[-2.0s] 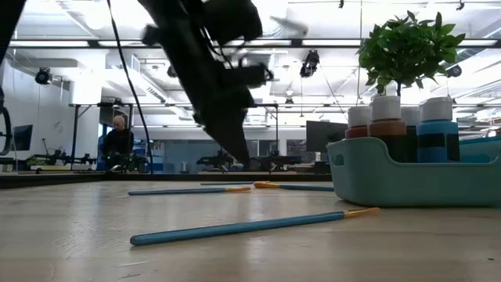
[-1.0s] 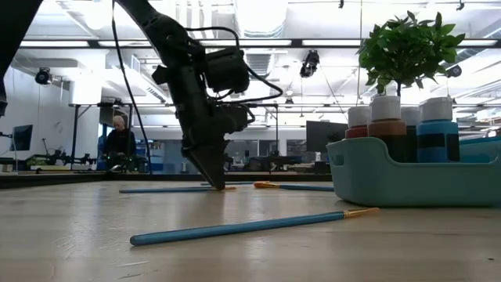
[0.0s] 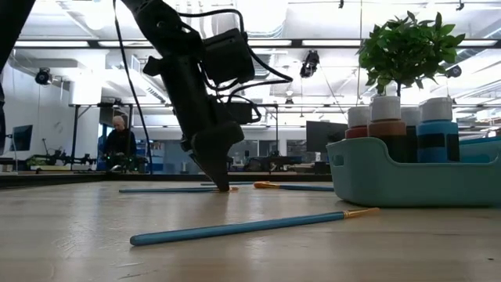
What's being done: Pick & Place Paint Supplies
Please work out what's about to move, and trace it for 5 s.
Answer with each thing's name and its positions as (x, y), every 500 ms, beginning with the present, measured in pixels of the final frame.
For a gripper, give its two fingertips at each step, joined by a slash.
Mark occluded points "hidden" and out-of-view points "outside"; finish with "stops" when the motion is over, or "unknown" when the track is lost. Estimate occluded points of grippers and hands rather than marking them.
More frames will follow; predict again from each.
blue paintbrush: (179, 190) (170, 186) (199, 168) (213, 158) (218, 179) (219, 196) (219, 194) (220, 188) (220, 183) (235, 109) (256, 2)
robot's left gripper: (215, 206)/(215, 207) (222, 180)/(222, 180) (247, 146)/(247, 146) (257, 123)/(257, 123) (258, 122)/(258, 122) (235, 139)/(235, 139) (275, 161)/(276, 162) (289, 193)/(292, 197) (283, 206)/(283, 206) (293, 102)/(293, 102) outside
robot's right gripper: outside outside outside outside outside/(396, 6) outside outside outside outside outside outside

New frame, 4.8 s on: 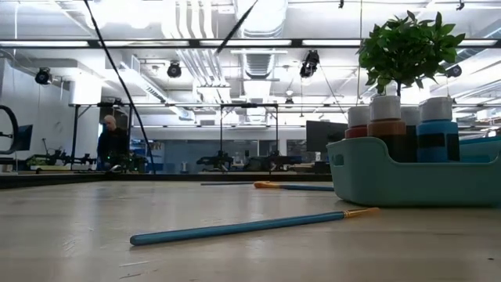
blue paintbrush: (256, 2) (257, 2) (254, 2) (253, 2) (252, 2) (253, 2) (294, 2) (400, 8) (483, 26) (496, 61) (496, 85)
robot's left gripper: outside outside outside outside outside outside outside outside (207, 13)/outside outside outside
robot's right gripper: outside outside outside outside outside outside outside outside outside (483, 80)/(483, 80) (486, 90)/(485, 87)

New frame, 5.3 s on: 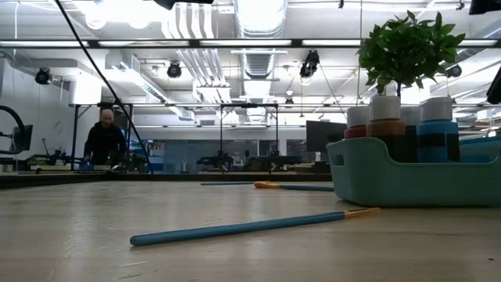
blue paintbrush: (254, 226) (254, 226) (254, 226) (257, 224) (267, 218) (278, 212) (275, 211) (264, 215) (254, 218) (243, 222) (236, 223)
robot's left gripper: outside (208, 34)/(191, 19) (268, 177)/(253, 196) (260, 194)/(244, 212) (231, 196)/(218, 219) (251, 162)/(241, 180) (254, 180)/(249, 191) (248, 210)/(241, 217) (234, 217)/(221, 226) (257, 196)/(245, 204) (248, 182)/(231, 190)
robot's right gripper: (492, 102)/(492, 97) outside/(475, 6) outside outside outside outside outside outside outside outside outside

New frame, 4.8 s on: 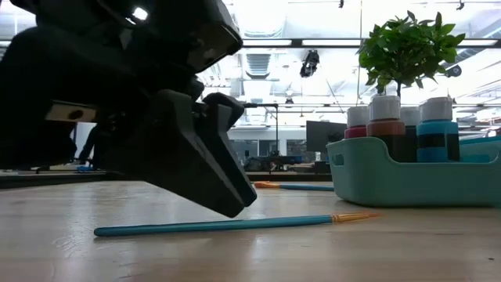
blue paintbrush: (236, 224) (235, 222) (235, 221) (235, 221) (235, 221) (236, 222) (246, 222) (274, 221) (263, 223) (254, 225) (252, 225)
robot's left gripper: (248, 201)/(234, 211) (231, 52)/(197, 36) outside outside (240, 121)/(232, 122) (241, 189)/(232, 197) (238, 240)/(233, 251) (238, 232)/(238, 232) (223, 224)/(223, 224) (181, 256)/(166, 266) (154, 272)/(136, 280)
robot's right gripper: outside outside/(466, 117) (412, 184)/(390, 178) (444, 133)/(416, 128) outside outside outside outside outside outside outside

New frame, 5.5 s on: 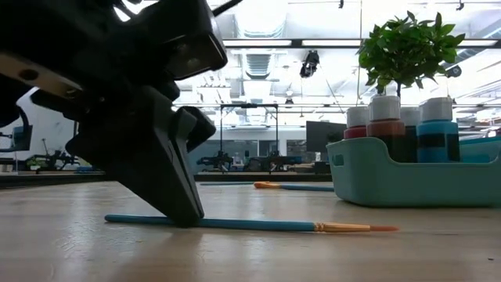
blue paintbrush: (252, 225) (230, 181) (249, 147) (261, 162) (272, 183) (282, 203) (277, 194) (272, 185) (307, 206) (362, 240) (391, 259)
robot's left gripper: (160, 268)/(159, 269) (166, 175)/(166, 175) (184, 155)/(184, 155) (218, 102)/(218, 102) (248, 171)/(236, 180) (241, 191)/(230, 198) (224, 222)/(223, 223) (209, 198)/(209, 198) (236, 151)/(236, 151) outside (257, 43)/(252, 40)

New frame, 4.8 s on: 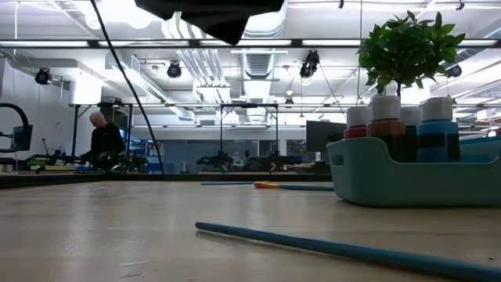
blue paintbrush: (391, 259) (391, 259) (391, 259) (391, 259) (391, 259) (391, 259) (386, 258) (376, 231) (393, 75) (403, 43) (423, 16)
robot's left gripper: (277, 2)/(276, 2) (269, 121)/(256, 122) (291, 147)/(280, 151) (291, 66)/(280, 63) (259, 85)/(243, 83) (253, 70)/(235, 67) (247, 66)/(228, 62) (214, 73)/(195, 70) (168, 80)/(157, 80) (144, 118)/(134, 120) (140, 118)/(130, 120)

